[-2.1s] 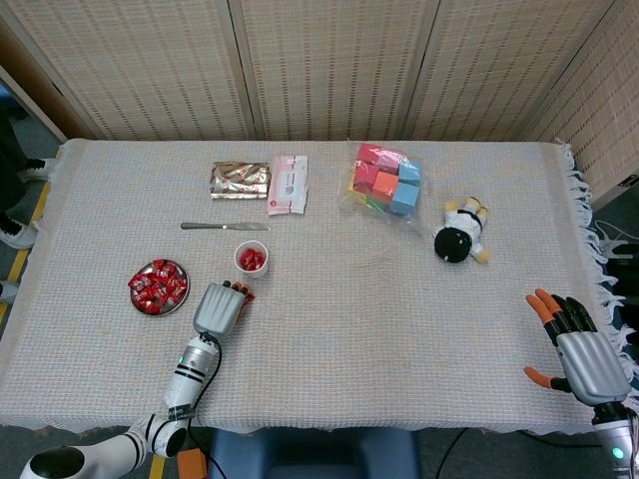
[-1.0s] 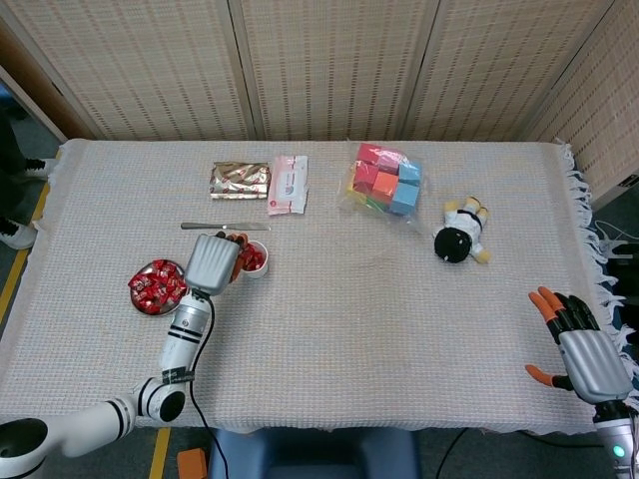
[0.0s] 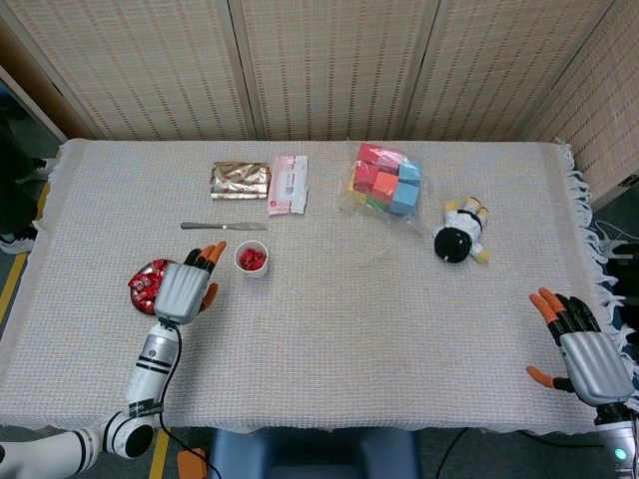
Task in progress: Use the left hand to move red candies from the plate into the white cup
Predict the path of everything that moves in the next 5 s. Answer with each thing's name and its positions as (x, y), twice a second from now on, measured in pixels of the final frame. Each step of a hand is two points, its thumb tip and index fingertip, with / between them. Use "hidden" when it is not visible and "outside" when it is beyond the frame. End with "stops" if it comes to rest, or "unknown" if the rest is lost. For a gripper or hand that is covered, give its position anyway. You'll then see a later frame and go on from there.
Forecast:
red wrapped candy: (163, 276) (163, 276) (163, 276) (160, 285) (161, 285) (170, 281) (202, 265) (240, 251) (251, 257) stops
left robot hand: (216, 284)/(225, 242) (160, 304)/(165, 265) (159, 302)/(164, 276) (155, 301)/(155, 286) (156, 300)/(156, 285) (166, 290)/(166, 275) (198, 265)/(200, 251) (236, 252)/(242, 237) (241, 260)/(251, 236) (216, 268)/(225, 238) (172, 283)/(177, 258)

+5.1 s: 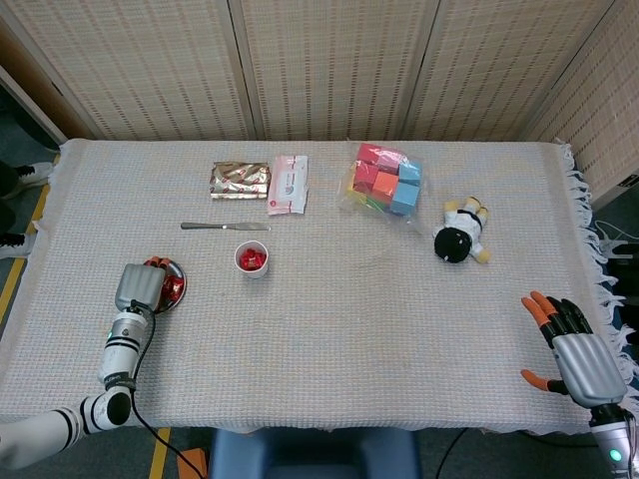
red wrapped candy: hidden hidden hidden hidden hidden (243, 252) hidden (254, 259) stops
left robot hand: (164, 286)/(168, 262) (160, 285)/(162, 269) (163, 289)/(163, 274) (169, 282)/(170, 266) (201, 267)/(204, 250) (246, 256)/(252, 238) (247, 261)/(257, 236) (220, 274)/(231, 239) (159, 307)/(167, 272) (126, 323)/(129, 295) (119, 323)/(119, 303)

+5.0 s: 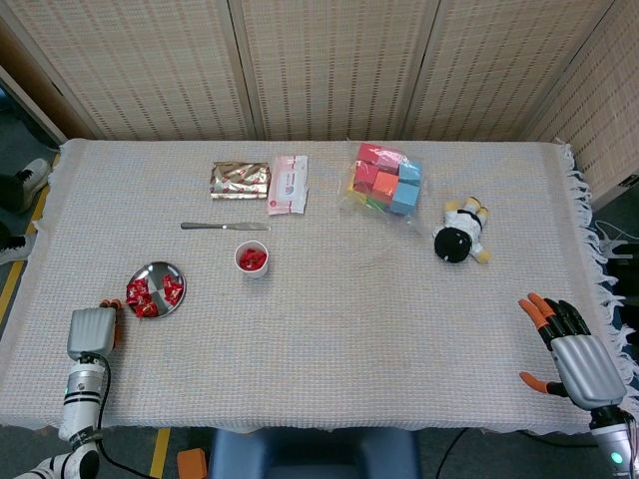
red wrapped candy: hidden (113, 317) (129, 308) (188, 276) (247, 252) stops
red wrapped candy: (139, 289) (139, 289) (139, 289) hidden (139, 289) (139, 289) (139, 289) hidden (148, 296) (151, 294) (155, 289)
left robot hand: (119, 323)/(119, 303) (115, 321)/(113, 305) (129, 312)/(127, 297) (187, 280)/(187, 264) (245, 256)/(251, 238) (242, 262)/(252, 238) (205, 279)/(212, 249) (148, 306)/(152, 274) (144, 303)/(147, 283) (145, 303)/(146, 287) (150, 298)/(152, 284)

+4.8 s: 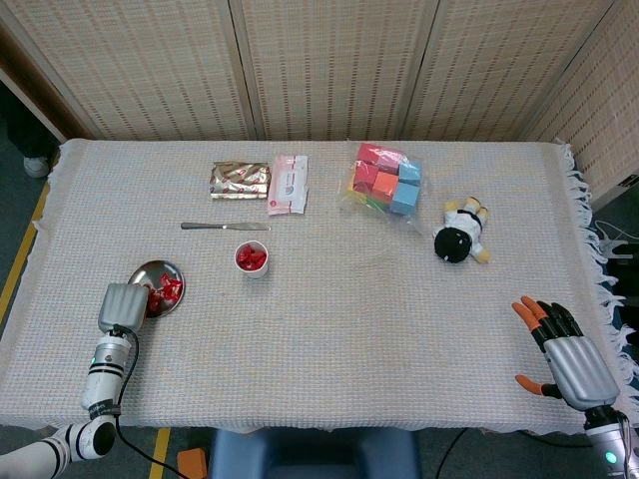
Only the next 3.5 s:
red wrapped candy: (151, 294) (167, 279) (210, 257) (258, 253) (262, 256) stops
left robot hand: (146, 302)/(148, 287) (162, 287)/(164, 273) (206, 259)/(210, 241) (254, 256)/(261, 237) (257, 257)/(264, 237) (257, 257)/(266, 235) (259, 259)/(271, 230) (259, 259)/(272, 228)
right robot hand: (515, 377)/(513, 304) (516, 376)/(513, 303) (518, 373)/(515, 301) (521, 371)/(520, 298) stops

